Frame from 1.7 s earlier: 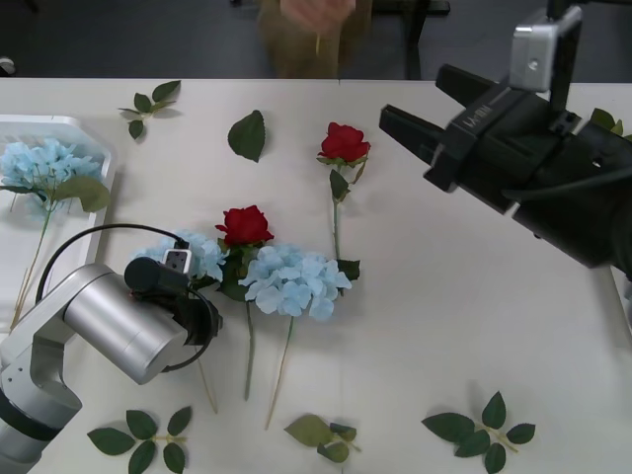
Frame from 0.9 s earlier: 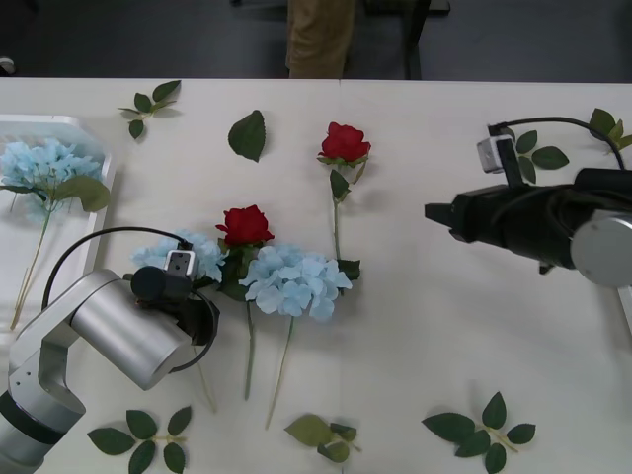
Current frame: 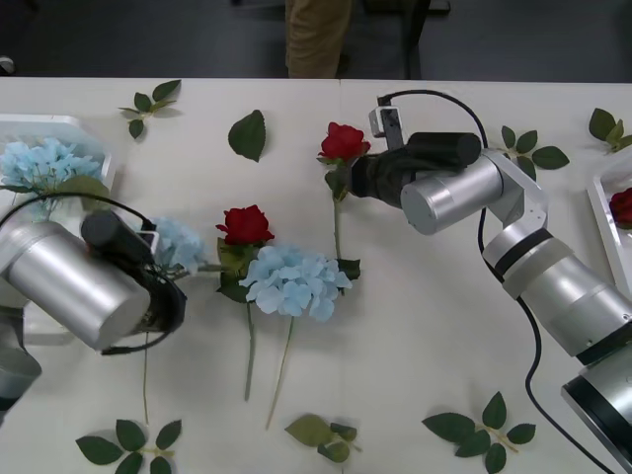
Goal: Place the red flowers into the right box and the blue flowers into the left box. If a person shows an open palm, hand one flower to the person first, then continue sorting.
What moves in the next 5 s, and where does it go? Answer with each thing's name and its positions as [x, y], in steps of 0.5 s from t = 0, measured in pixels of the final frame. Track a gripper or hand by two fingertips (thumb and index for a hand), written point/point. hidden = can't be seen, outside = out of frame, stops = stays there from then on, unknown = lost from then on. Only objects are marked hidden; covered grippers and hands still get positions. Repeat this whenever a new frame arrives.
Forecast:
blue hydrangea: [158, 278] [68, 225] [6, 193] [8, 197] [8, 200] [8, 200] hidden [8, 200] stops
red rose: [342, 182] [342, 182] [342, 182] [355, 177] [373, 171] [382, 162] stops
left gripper: [158, 301]/[152, 298] outside outside outside [4, 227]/[0, 221] [70, 225]/[54, 217] [161, 251]/[142, 236] [224, 278]/[191, 267] [248, 283]/[210, 278] [251, 280]/[221, 276] [242, 278]/[232, 275]
right gripper: [342, 184]/[359, 178] [330, 191]/[353, 186] [331, 198]/[344, 195] [348, 195]/[355, 193] [368, 183]/[374, 180] [377, 169]/[385, 166] [376, 172]/[398, 156] [387, 171]/[411, 152] [377, 178]/[403, 159] [367, 186]/[395, 165] [376, 183]/[387, 175]

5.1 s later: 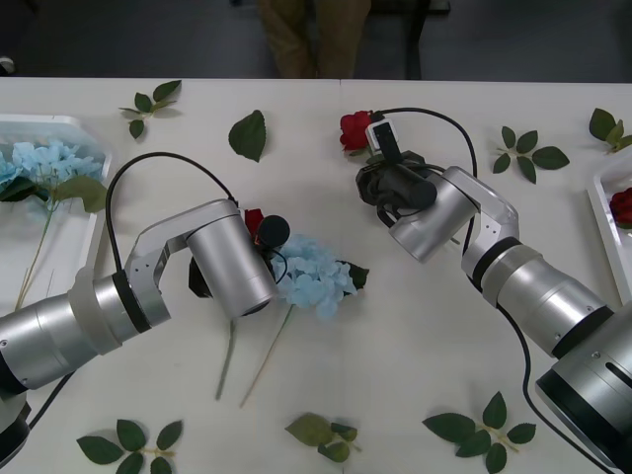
red rose: [384, 163] [387, 173] [414, 199] [449, 249] stops
red rose: [237, 272] [224, 272] [178, 207] [269, 117] [393, 134] [394, 133] [392, 135] [391, 137] [391, 137] [391, 137] [389, 130]
left gripper: [240, 277]/[234, 276] [226, 275]/[220, 273] [178, 216]/[172, 212] [267, 145]/[263, 139] [398, 165]/[395, 158] [400, 164]/[397, 157] [398, 167]/[395, 159] [397, 169]/[395, 161] [397, 169]/[395, 161] [397, 169]/[395, 161] [407, 170]/[382, 148]
right gripper: [379, 182]/[386, 178] [382, 187]/[389, 184] [410, 214]/[416, 211] [447, 267]/[454, 263] [434, 249]/[454, 242] [450, 239]/[464, 234] [460, 248]/[481, 219] [412, 253]/[425, 237] [359, 237]/[370, 227] [341, 234]/[347, 227] [337, 224]/[341, 219]

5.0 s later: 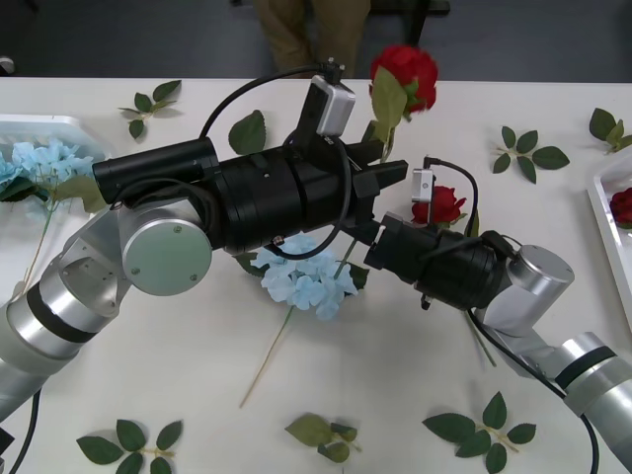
blue hydrangea: [299, 294] [299, 294] [299, 294] [299, 294] [299, 294] [299, 294] [300, 295] [300, 296] [298, 294] [188, 237] [78, 154]
red rose: [389, 130] [407, 122] [502, 118] [596, 114] [630, 163] hidden hidden hidden hidden hidden hidden
left gripper: [407, 170]/[382, 148] [423, 186]/[368, 142] [315, 246]/[284, 218] [208, 306]/[200, 294] [258, 302]/[239, 286] [299, 321]/[265, 309] [296, 321]/[271, 312] [293, 321]/[278, 315] [288, 317]/[281, 313] [186, 252]/[180, 247] [77, 178]/[73, 171]
right gripper: [337, 224]/[341, 219] [348, 222]/[352, 217] [470, 220]/[474, 215] [592, 217]/[595, 212] outside outside outside outside [558, 229]/[567, 223] [488, 261]/[500, 256] [448, 253]/[464, 248]

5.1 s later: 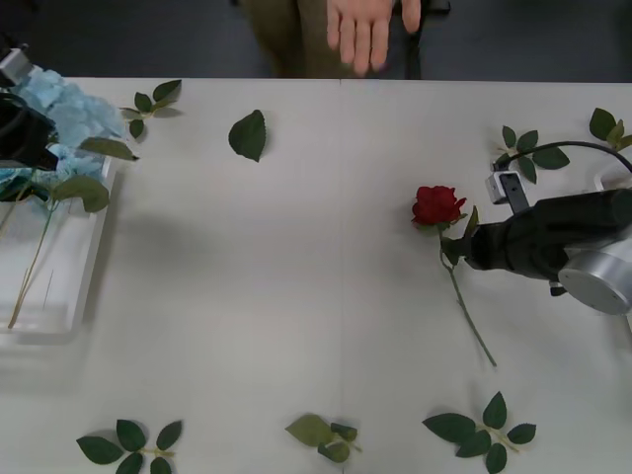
blue hydrangea: [57, 136] [5, 188] [3, 193] stops
red rose: [449, 245] [449, 245] [442, 247] [447, 218] [452, 190] [388, 56] [350, 19] [338, 15] [323, 11] hidden hidden
left gripper: [56, 163]/[52, 156] outside outside outside outside outside outside outside outside outside [278, 289]/[283, 229]
right gripper: [442, 249]/[459, 244] [419, 249]/[446, 241] [429, 247]/[436, 243] [429, 218]/[435, 213] [429, 190]/[434, 184] [360, 47]/[368, 42] [324, 2]/[332, 0] [311, 0]/[339, 0] [322, 31]/[381, 22] [356, 150]/[410, 118] [346, 244]/[377, 206]
human hand: [412, 30]/[377, 68] [386, 153]/[355, 198] [388, 154]/[355, 197] [384, 157]/[351, 198] [380, 159]/[347, 200] [350, 147]/[375, 190] [333, 134]/[355, 164] [328, 129]/[329, 150] [310, 90]/[308, 107] outside outside

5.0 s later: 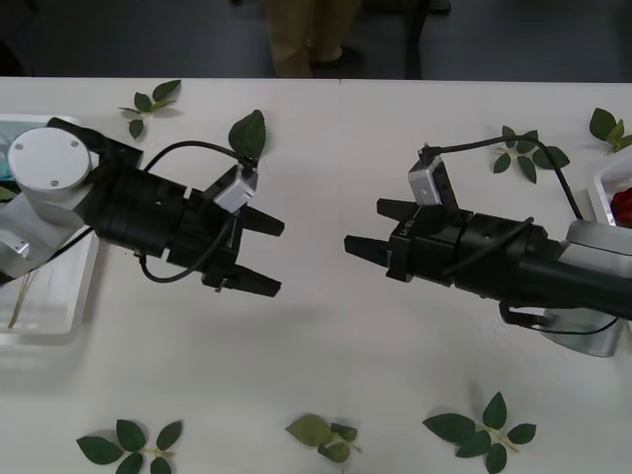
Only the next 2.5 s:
left gripper: [278, 289]/[283, 229] [267, 298]/[285, 238] [267, 299]/[285, 240] [242, 297]/[259, 238] [204, 286]/[215, 235] [199, 270]/[203, 228]
right gripper: [346, 244]/[377, 206] [334, 225]/[359, 217] [346, 253]/[372, 209] [406, 262]/[414, 211] [418, 255]/[427, 213] [418, 255]/[427, 213]

